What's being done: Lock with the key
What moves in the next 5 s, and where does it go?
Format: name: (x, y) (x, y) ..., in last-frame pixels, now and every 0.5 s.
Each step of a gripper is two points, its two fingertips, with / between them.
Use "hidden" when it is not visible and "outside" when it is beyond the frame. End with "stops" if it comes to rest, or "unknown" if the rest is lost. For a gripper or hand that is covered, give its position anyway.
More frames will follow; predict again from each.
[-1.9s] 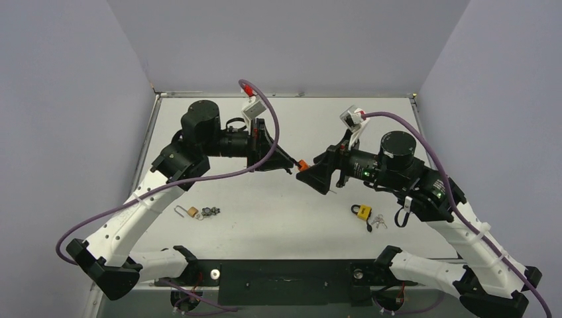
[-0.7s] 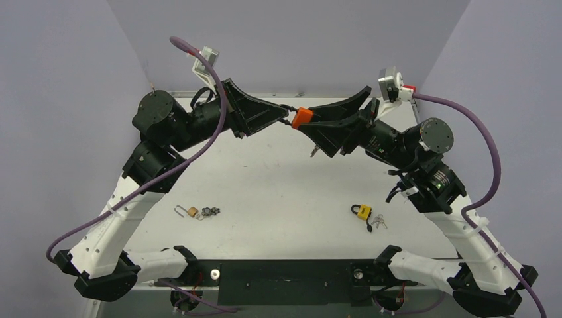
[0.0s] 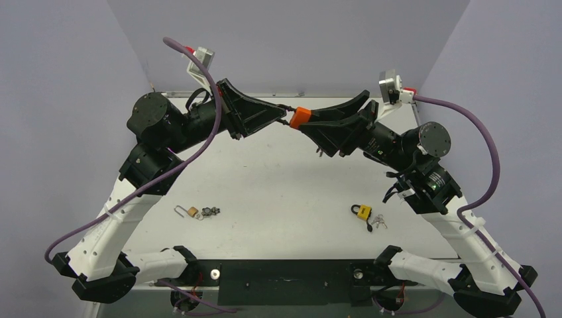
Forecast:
orange padlock: (299, 118) (297, 120) (298, 127) (300, 137) (299, 142) (298, 144) (298, 144) (298, 143) (298, 143) stops
bunch of black-headed keys: (321, 144) (321, 145) (325, 151) (328, 159) (325, 162) (324, 163) (324, 163) (324, 163) (324, 162) hidden hidden
robot's left gripper: (285, 109)/(285, 109) (284, 110)/(284, 110) (277, 118)/(277, 120) (273, 134)/(274, 137) (279, 139)/(279, 141) (280, 144)/(280, 144) (286, 150)/(286, 150) (288, 148)/(288, 148) (291, 146)/(291, 147) (300, 152)/(300, 152) (307, 167)/(307, 167)
robot's right gripper: (299, 124)/(302, 116) (298, 125)/(300, 120) (299, 131)/(299, 127) (303, 143)/(303, 138) (301, 147)/(301, 143) (299, 151)/(300, 146) (296, 151)/(297, 147) (293, 149)/(294, 144) (293, 146)/(294, 141) (296, 141)/(296, 136) (277, 135)/(279, 130)

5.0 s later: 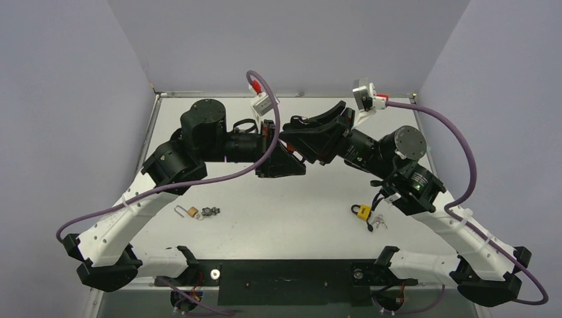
orange padlock: (294, 141) (297, 146) (288, 150) (290, 171) (293, 192) (292, 193) (292, 178) (291, 163) (291, 148) (293, 141) (294, 138)
bunch of black-headed keys: hidden hidden (300, 177) (306, 200) (311, 218) (310, 218) (310, 200) (310, 181) (312, 163) (318, 160) (317, 158)
robot's left gripper: (305, 167)/(306, 167) (291, 157)/(291, 157) (297, 138)/(297, 138) (270, 130)/(272, 138) (282, 162)/(283, 172) (285, 179)/(284, 190) (288, 186)/(288, 186) (287, 163)/(287, 163) (278, 140)/(278, 140) (280, 131)/(280, 131) (280, 129)/(280, 129)
robot's right gripper: (278, 135)/(280, 131) (290, 140)/(292, 136) (276, 159)/(278, 156) (282, 179)/(283, 175) (288, 206)/(287, 202) (286, 206)/(285, 202) (287, 207)/(287, 203) (302, 175)/(309, 153) (300, 146)/(304, 125) (298, 143)/(298, 130) (298, 147)/(297, 134)

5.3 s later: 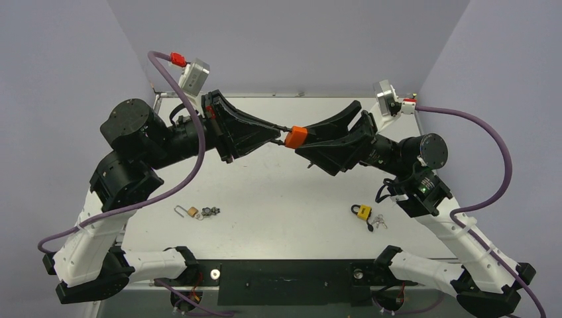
orange padlock: (294, 137) (293, 141) (290, 144) (286, 146) (289, 142) (291, 138) (293, 137) (292, 144) (290, 156) stops
bunch of black-headed keys: (315, 157) (315, 162) (313, 165) (313, 164) (315, 162) (317, 160) (318, 159) (314, 164) (308, 173) (298, 175) (305, 173)
robot's left gripper: (280, 129)/(280, 129) (278, 130)/(278, 130) (279, 137)/(279, 137) (281, 139)/(281, 139) (284, 136)/(284, 136) (288, 134)/(288, 134) (292, 135)/(292, 135) (295, 134)/(295, 134) (285, 134)/(285, 134) (283, 150)/(283, 150) (284, 146)/(284, 146)
robot's right gripper: (296, 147)/(295, 135) (295, 145)/(295, 139) (291, 150)/(290, 146) (285, 150)/(284, 145) (284, 143)/(284, 139) (285, 140)/(286, 136) (286, 140)/(286, 135) (286, 138)/(286, 133) (279, 138)/(283, 130) (304, 150)/(311, 140) (308, 162)/(308, 153)

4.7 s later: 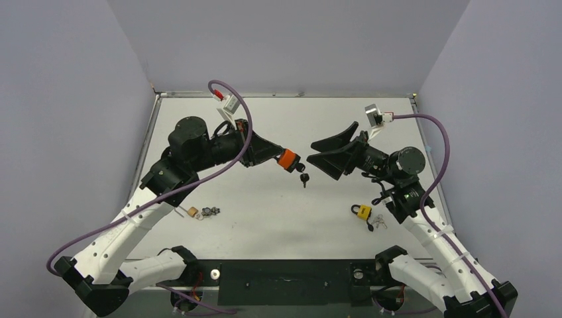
orange padlock: (286, 159) (289, 154) (292, 150) (288, 125) (323, 126) (351, 143) (354, 148) (350, 145) (341, 144) (337, 145) hidden
bunch of black-headed keys: (303, 175) (306, 172) (310, 170) (324, 166) (356, 155) (373, 150) (368, 152) (364, 152) (364, 152) hidden (364, 152)
robot's left gripper: (283, 149)/(283, 149) (285, 143)/(285, 143) (286, 141)/(286, 141) (274, 110)/(274, 110) (323, 124)/(323, 124) (354, 133)/(354, 133) (353, 142)/(353, 142) (350, 142)/(355, 138) (340, 120)/(348, 117) (292, 147)/(303, 144) (194, 181)/(204, 172)
robot's right gripper: (309, 157)/(311, 146) (303, 168)/(304, 159) (301, 167)/(301, 166) (316, 167)/(316, 167) (366, 148)/(366, 149) (373, 146)/(374, 146) (368, 147)/(369, 149) (364, 140)/(375, 153) (370, 128)/(384, 143) (334, 138)/(353, 147) (301, 152)/(322, 156)

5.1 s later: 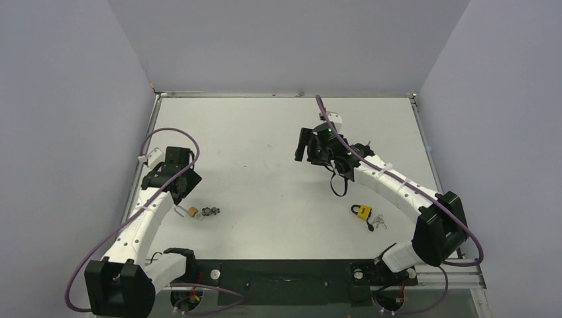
brass padlock: (188, 211) (188, 211) (188, 211) (197, 208) (209, 207) (217, 209) (223, 210) (223, 210) (224, 210) (240, 211) (255, 179)
key with grey figurine keychain: (209, 213) (209, 213) (209, 213) (215, 213) (225, 213) (235, 215) (242, 216) (242, 216) (242, 216) (255, 219) (272, 200)
robot's left gripper: (182, 193)/(193, 182) (181, 217)/(190, 204) (188, 213)/(195, 203) (192, 210)/(197, 203) (220, 211)/(222, 207) (229, 210)/(233, 202) (176, 192)/(183, 179) (176, 191)/(184, 179) (177, 192)/(185, 179) (191, 193)/(199, 183) (232, 156)/(242, 154)
robot's right gripper: (296, 154)/(317, 157) (290, 168)/(310, 171) (291, 172)/(310, 175) (294, 175)/(312, 178) (285, 180)/(301, 182) (258, 194)/(274, 192) (221, 205)/(237, 195) (226, 214)/(236, 204) (227, 213)/(233, 206) (238, 209)/(242, 206) (257, 183)/(261, 180)

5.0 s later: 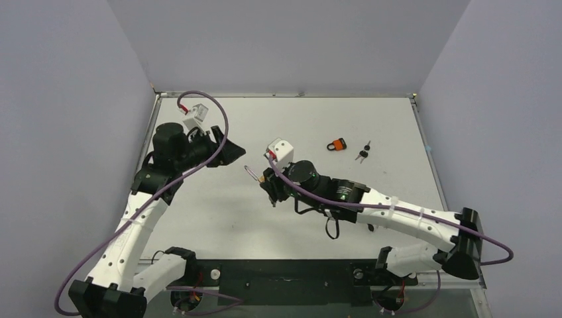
brass padlock: (256, 176) (275, 184) (285, 187) (286, 184) (284, 183) (285, 178) (285, 166) (281, 154) (277, 143) stops
key with grey figurine keychain: (273, 199) (293, 205) (303, 208) (308, 207) (293, 201) (292, 196) (291, 181) (295, 169) (299, 157) (299, 156) (291, 162)
robot's left gripper: (234, 150)/(244, 150) (262, 151)/(264, 160) (271, 166)/(268, 177) (273, 175)/(271, 182) (274, 178)/(273, 182) (276, 178)/(276, 178) (278, 155)/(278, 155) (267, 142)/(267, 142) (263, 139)/(263, 139) stops
robot's right gripper: (261, 183)/(266, 179) (287, 194)/(291, 189) (292, 196)/(294, 190) (292, 194)/(295, 189) (290, 191)/(293, 186) (291, 191)/(296, 185) (310, 167)/(332, 148) (294, 152)/(311, 129) (285, 166)/(287, 139) (286, 156)/(285, 140) (282, 150)/(282, 142)

